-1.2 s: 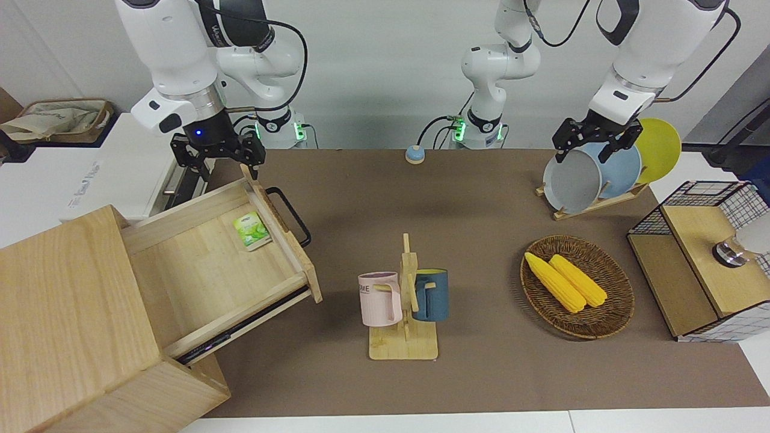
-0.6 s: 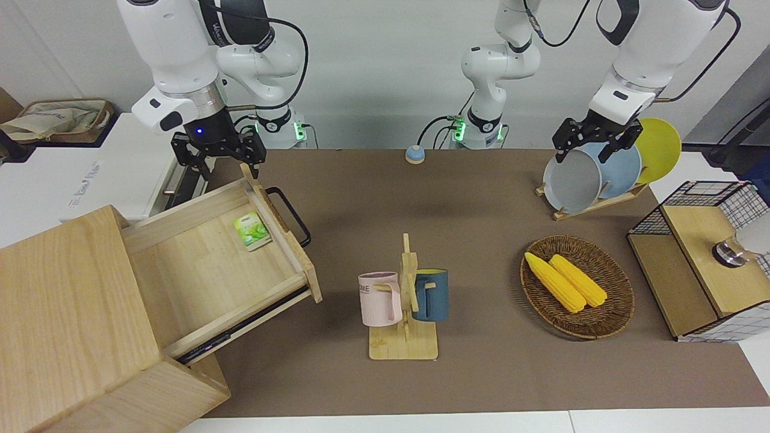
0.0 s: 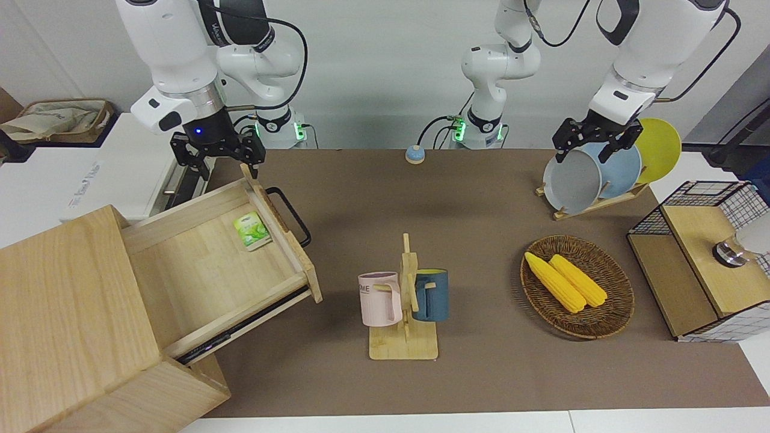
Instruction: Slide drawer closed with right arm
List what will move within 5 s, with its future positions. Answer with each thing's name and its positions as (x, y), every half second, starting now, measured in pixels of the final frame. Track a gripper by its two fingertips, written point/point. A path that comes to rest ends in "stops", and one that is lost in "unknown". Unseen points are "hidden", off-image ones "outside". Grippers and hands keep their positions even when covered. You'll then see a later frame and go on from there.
robot's right gripper: (209, 177)/(253, 175) (214, 179)/(250, 177) (232, 181)/(234, 181) (237, 178)/(238, 178) (262, 168)/(263, 168) (314, 157)/(315, 157) (325, 175)/(325, 175) (329, 198)/(329, 198) (320, 210)/(320, 211) (308, 220)/(308, 221) (293, 230)/(293, 231)

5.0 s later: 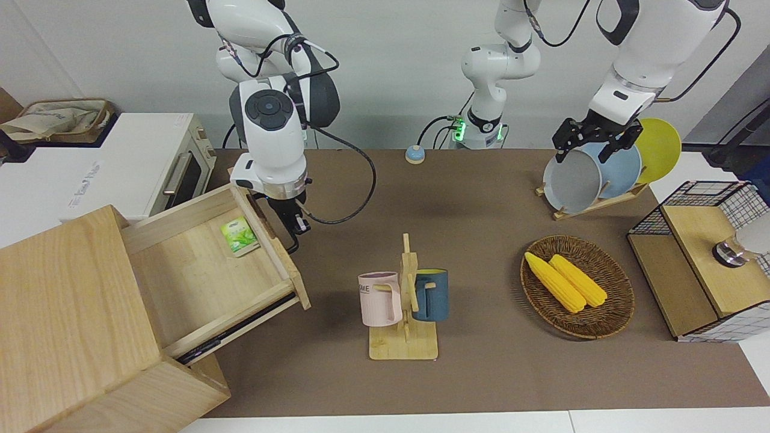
wooden drawer with black handle: (206, 271) (183, 282) (154, 298) (131, 310) (117, 317) (108, 322) (103, 325) (95, 330) stops
robot's right gripper: (293, 230)/(293, 231) (271, 241)/(271, 241) (241, 253)/(241, 253) (219, 262)/(219, 263) (200, 267)/(200, 268) (196, 269)/(196, 269) (189, 272)/(189, 272) (187, 273)/(187, 273) (195, 274)/(195, 274) (256, 246)/(257, 246) (278, 203)/(279, 203)

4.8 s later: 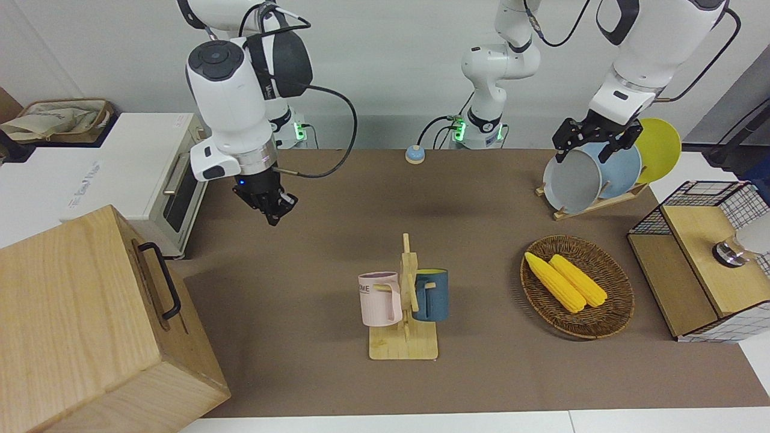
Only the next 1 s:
robot's right gripper: (276, 218)/(276, 218) (267, 189)/(268, 189) (242, 187)/(264, 187)

